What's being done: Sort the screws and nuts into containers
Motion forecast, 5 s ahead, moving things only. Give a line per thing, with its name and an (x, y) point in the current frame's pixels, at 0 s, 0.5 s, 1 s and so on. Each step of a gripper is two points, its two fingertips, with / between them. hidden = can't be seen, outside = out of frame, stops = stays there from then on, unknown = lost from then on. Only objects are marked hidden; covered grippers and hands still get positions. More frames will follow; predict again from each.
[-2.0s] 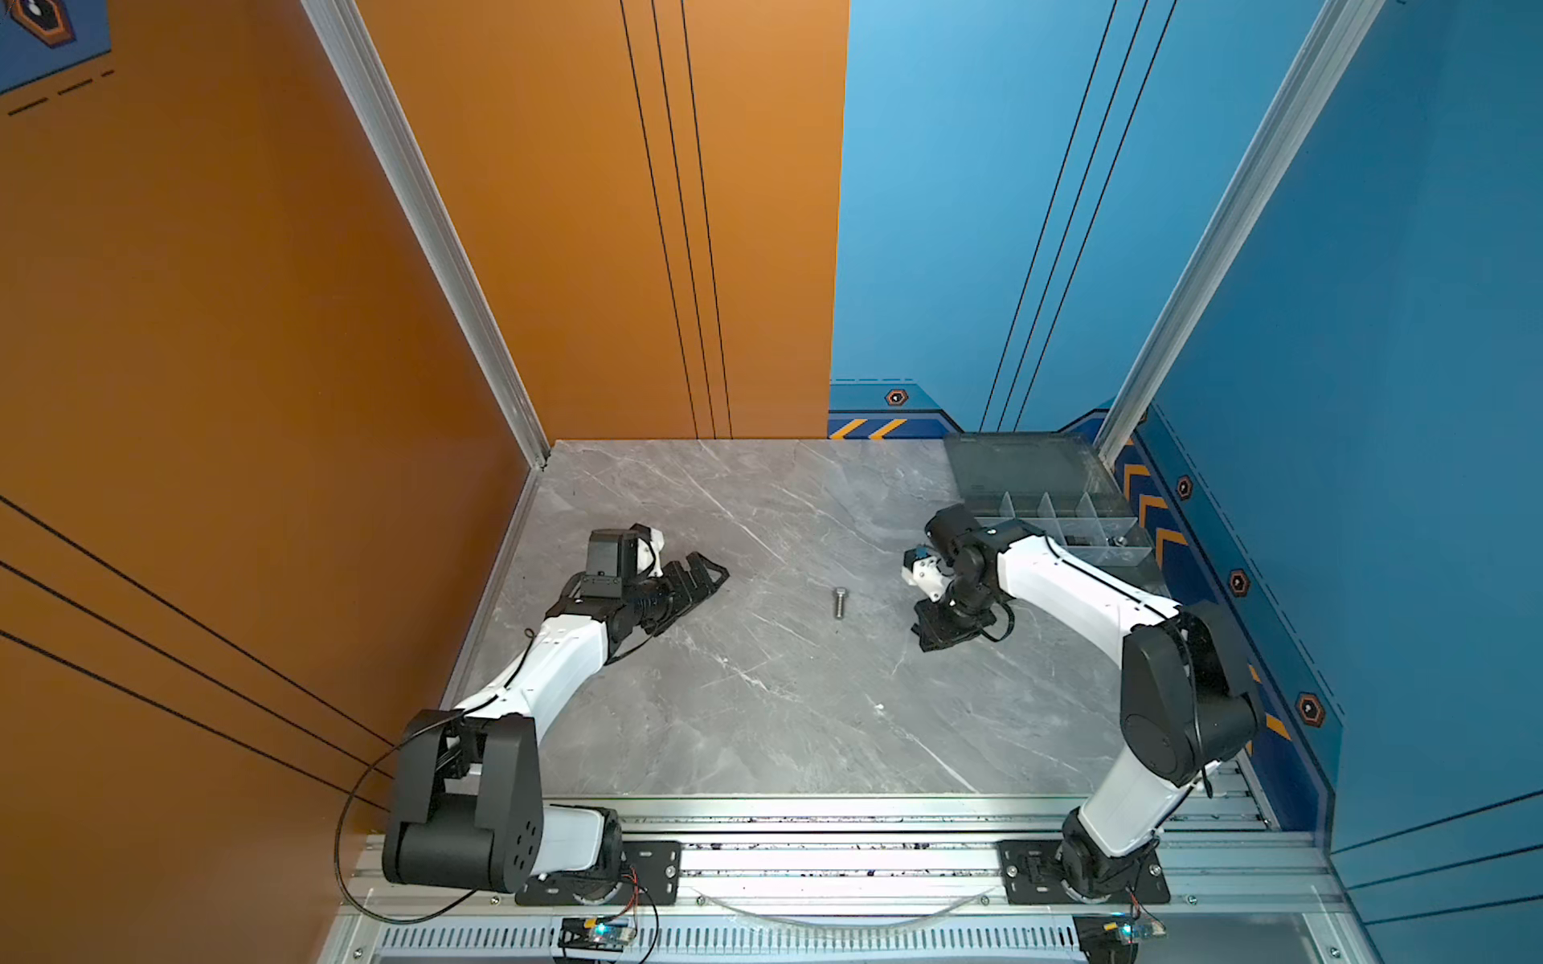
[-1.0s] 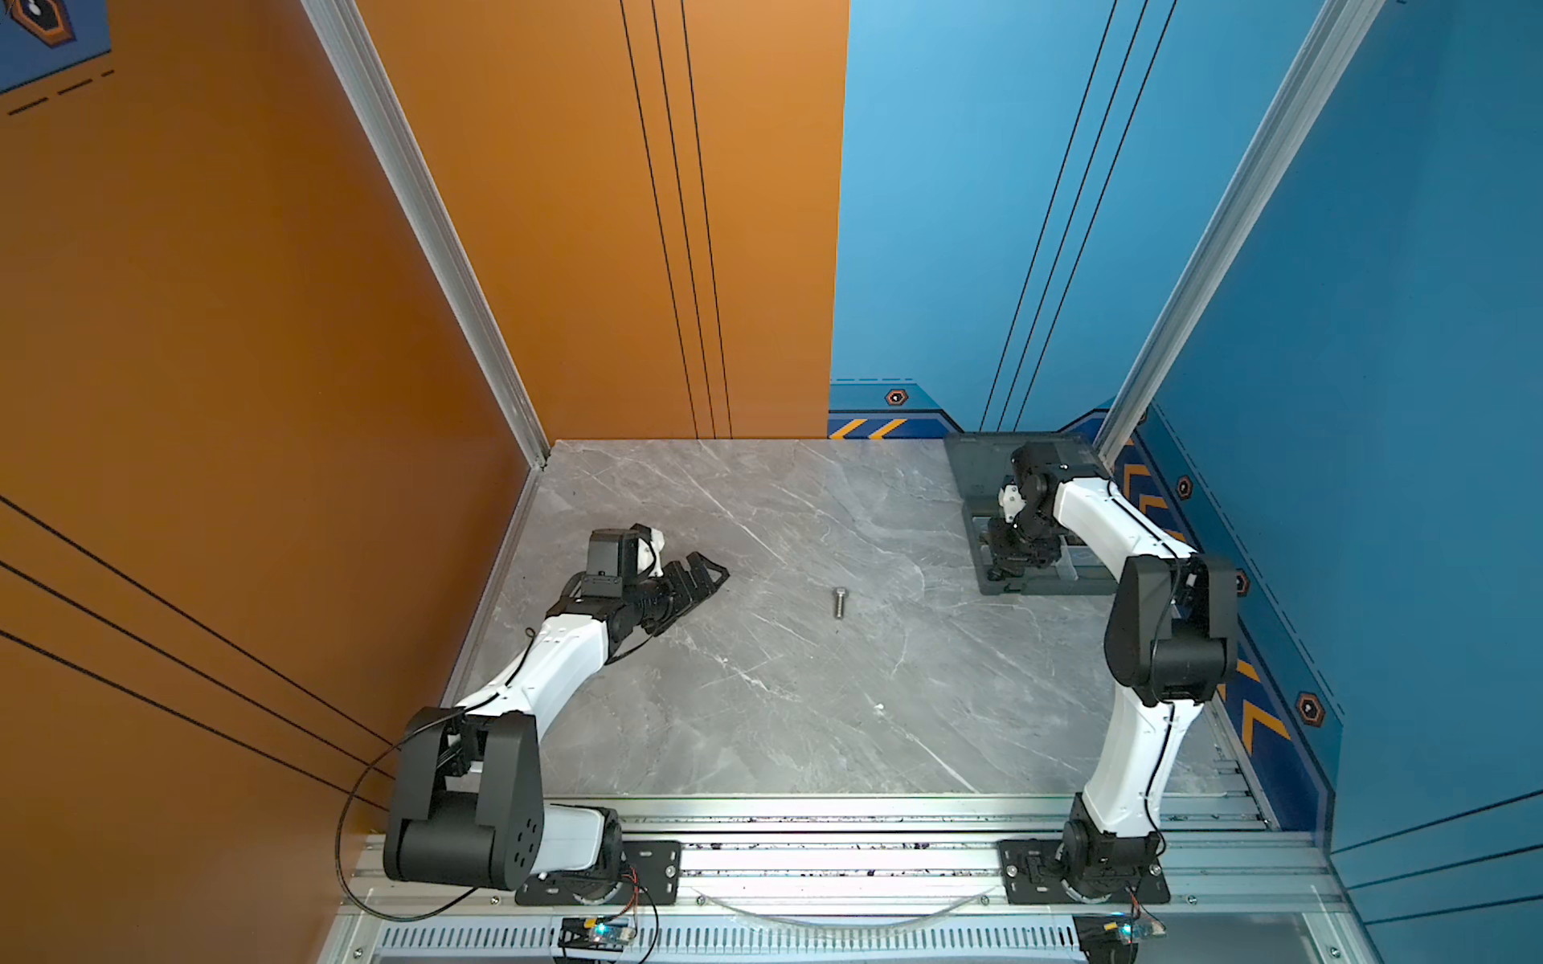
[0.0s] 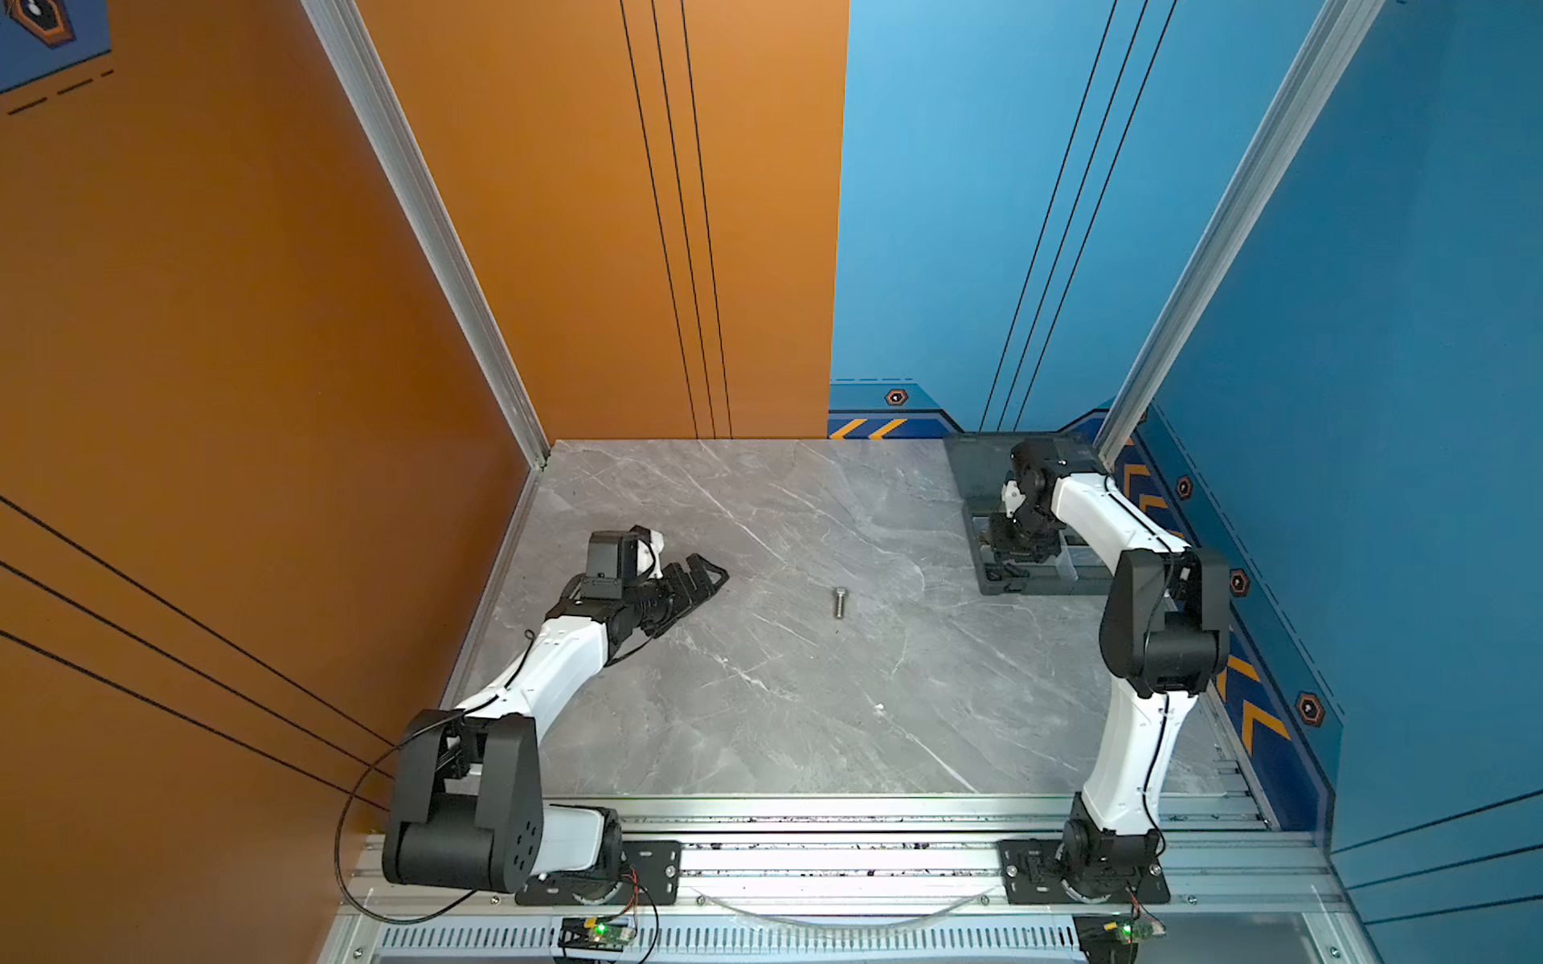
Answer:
silver bolt: (839, 602) (839, 602) (839, 602) (839, 602) (839, 602) (839, 602) (839, 602) (839, 602) (857, 595) (945, 577) (1095, 562)
robot's right gripper: (997, 558)/(1015, 559) (950, 553)/(973, 555) (873, 563)/(898, 568) (845, 572)/(872, 577) (830, 578)/(857, 582) (827, 589)/(854, 592) (829, 594)/(854, 596) (832, 594)/(848, 595) (837, 593)/(849, 594) (938, 550)/(949, 555) (1099, 551)/(1109, 560)

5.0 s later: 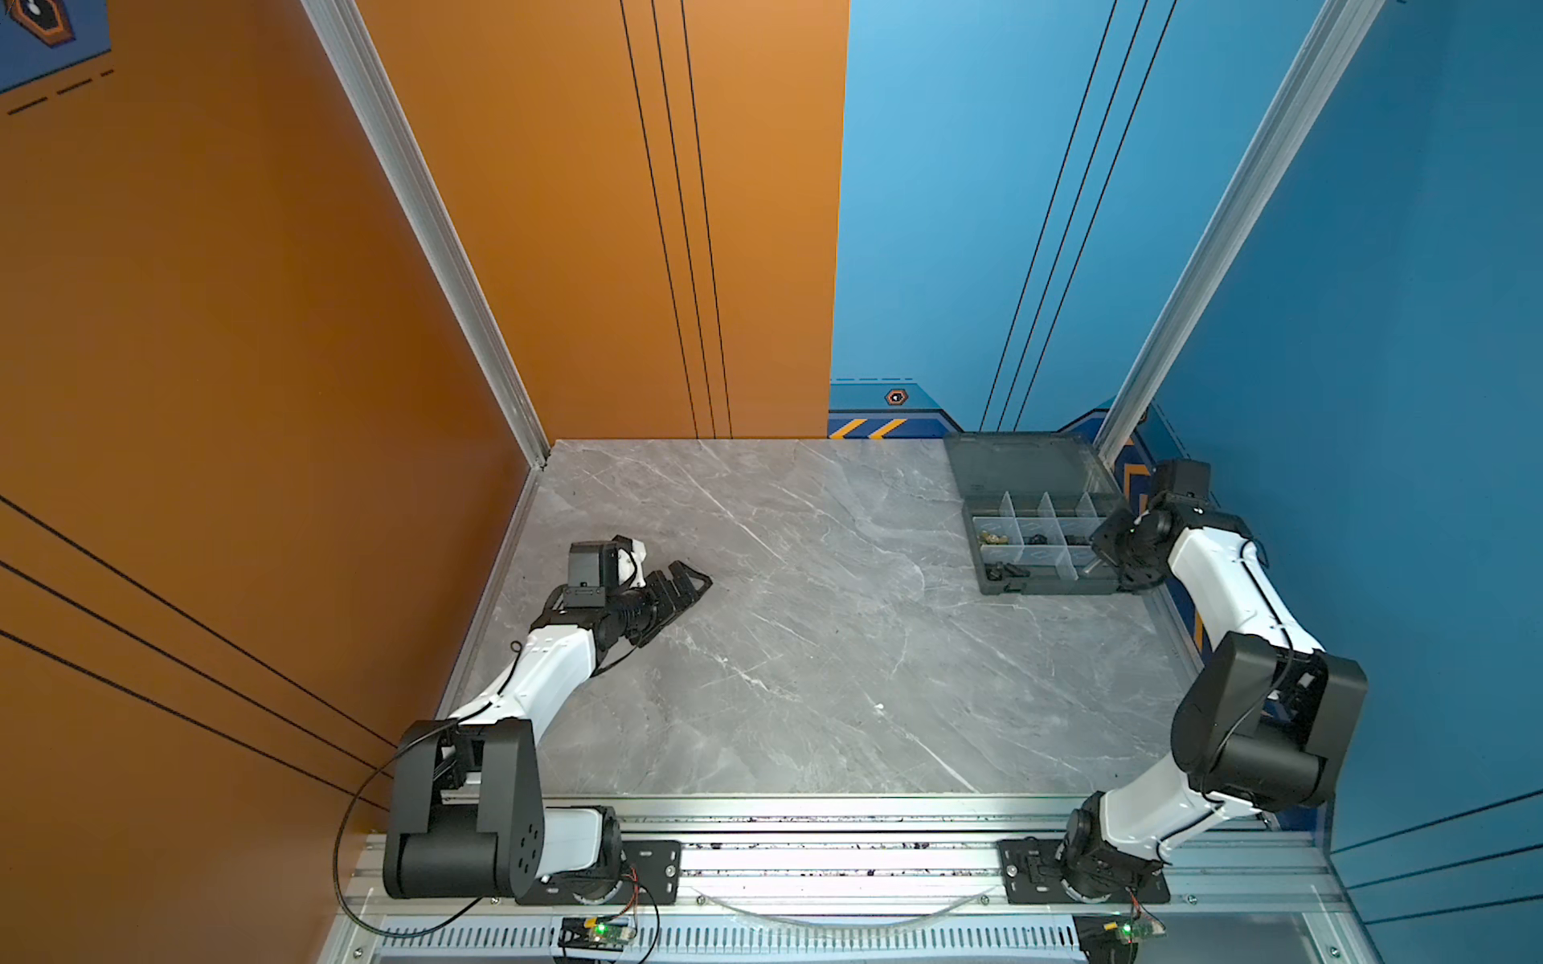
robot's left gripper: (672, 613)/(709, 582) (672, 613)/(709, 582) (671, 611)/(708, 580) (670, 609)/(707, 578) (671, 609)/(707, 578) (670, 606)/(707, 576) (669, 603)/(706, 575) (661, 596)/(705, 574) (644, 572)/(697, 560) (609, 567)/(668, 564) (609, 587)/(665, 585)
robot's right gripper: (1099, 551)/(1109, 560) (1123, 563)/(1131, 574) (1114, 562)/(1120, 573) (1116, 550)/(1121, 561) (1111, 554)/(1116, 565) (1107, 554)/(1116, 571) (1103, 545)/(1118, 565) (1077, 521)/(1102, 533) (1003, 553)/(1028, 555) (997, 568)/(1023, 569) (1007, 571)/(1035, 573)

